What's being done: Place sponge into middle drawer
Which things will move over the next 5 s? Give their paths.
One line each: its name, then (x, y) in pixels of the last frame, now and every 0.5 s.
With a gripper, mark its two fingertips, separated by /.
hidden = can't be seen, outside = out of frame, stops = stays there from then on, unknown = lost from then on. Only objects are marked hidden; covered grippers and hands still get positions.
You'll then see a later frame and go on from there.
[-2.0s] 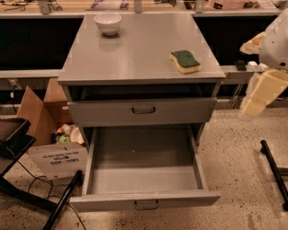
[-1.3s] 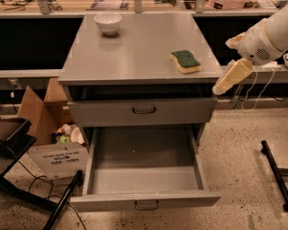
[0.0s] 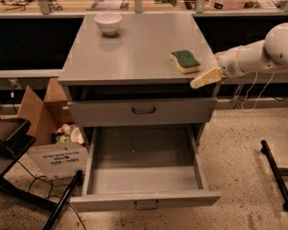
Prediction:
green and yellow sponge: (185, 62) (185, 62) (185, 60) (185, 58) (185, 56) (185, 53) (187, 44) (196, 39) (218, 72) (235, 110) (237, 117)
robot gripper: (192, 85)/(212, 56) (190, 78)/(211, 50) (187, 73)/(206, 49) (184, 70)/(200, 51) (182, 66)/(194, 53) (182, 63)/(193, 50) (184, 56)/(196, 40) (194, 54)/(206, 33) (215, 87)/(228, 67) (233, 123)/(246, 104) (235, 131)/(249, 111)

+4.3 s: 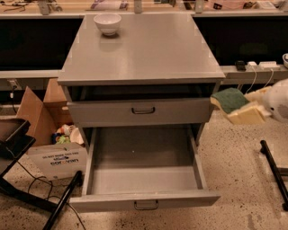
green and yellow sponge: (231, 104) (238, 116) (236, 119) (217, 144) (197, 162) (184, 165) (171, 164) (171, 165) (171, 165) (168, 169) (155, 177)
robot gripper: (229, 118)/(242, 98) (236, 129)/(249, 110) (234, 133)/(247, 113) (215, 156)/(226, 139) (195, 172)/(206, 158) (182, 176)/(192, 163) (170, 174)/(179, 162) (170, 174)/(179, 162) (169, 174)/(179, 162) (167, 177)/(182, 161) (167, 182)/(188, 157)

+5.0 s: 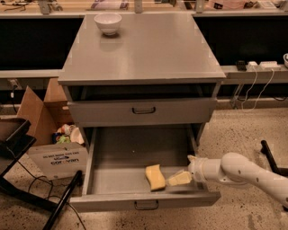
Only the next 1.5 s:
robot gripper: (167, 182)/(188, 157) (168, 187)/(191, 155) (172, 205)/(194, 160) (176, 218)/(197, 165)

